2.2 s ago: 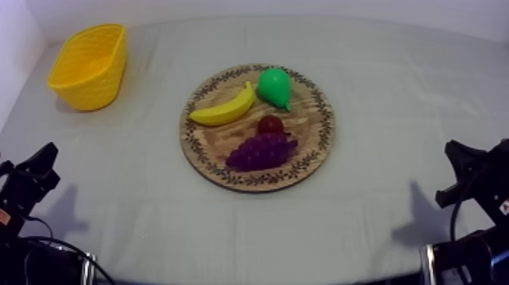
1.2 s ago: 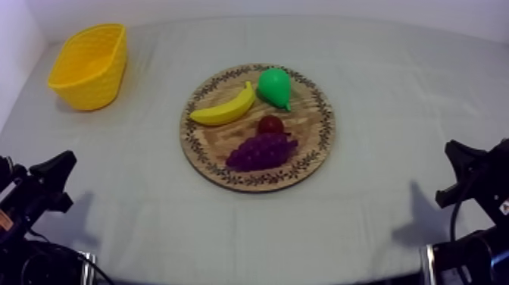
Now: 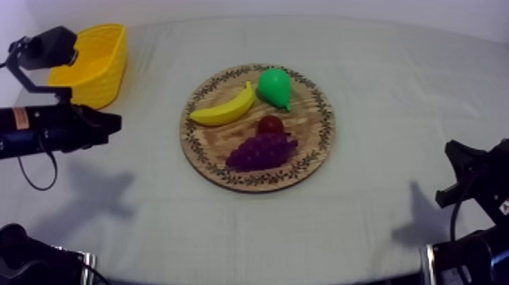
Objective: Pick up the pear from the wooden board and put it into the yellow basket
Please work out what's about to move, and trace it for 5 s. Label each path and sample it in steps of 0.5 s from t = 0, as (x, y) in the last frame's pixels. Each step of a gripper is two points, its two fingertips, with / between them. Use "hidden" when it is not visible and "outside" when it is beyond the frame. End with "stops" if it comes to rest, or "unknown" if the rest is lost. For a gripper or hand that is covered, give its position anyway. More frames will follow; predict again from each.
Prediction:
green toy pear: (274, 87) (274, 87) (274, 87) (274, 87) (274, 87) (274, 87) (274, 87) (274, 87) (274, 87) (276, 88) (283, 82)
robot's left gripper: (118, 126)/(121, 127) (182, 84)/(186, 84) (235, 47)/(238, 47) (264, 42)/(266, 42) (255, 47)/(276, 45) (247, 55)/(292, 53) (243, 64)/(295, 60) (244, 79)/(293, 75) (250, 87)/(295, 84) (256, 90)/(292, 88) (261, 88)/(294, 87)

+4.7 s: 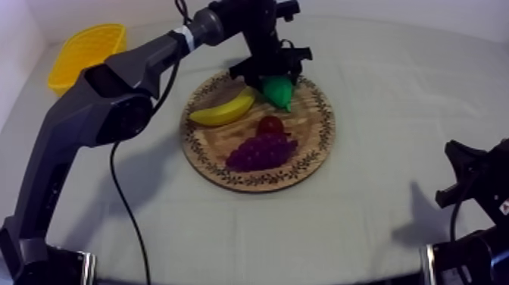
green toy pear: (278, 88) (287, 77) (281, 43) (231, 16) (152, 8) (82, 14) (74, 26) (80, 38) (90, 48) (104, 56) (104, 66)
robot's left gripper: (258, 91)/(291, 90) (265, 77)/(300, 76) (256, 46)/(297, 43) (209, 20)/(252, 13) (129, 19)/(166, 8) (63, 25)/(94, 10) (42, 38)/(70, 22) (59, 50)/(85, 38) (78, 59)/(103, 49) (77, 65)/(110, 50) (72, 60)/(107, 45)

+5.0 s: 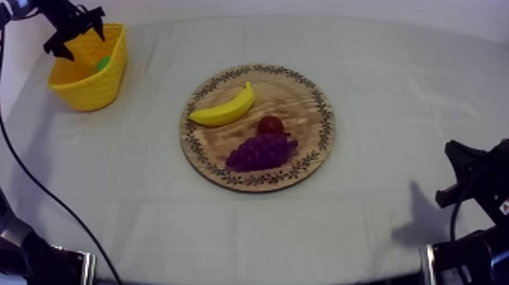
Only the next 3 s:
green toy pear: (104, 66) hidden hidden (97, 79) stops
robot's left gripper: (72, 60)/(107, 45) (63, 43)/(99, 26) (56, 30)/(78, 18) (43, 49)/(52, 44) (40, 82)/(40, 82) (39, 121)/(39, 121) (51, 154)/(51, 154)

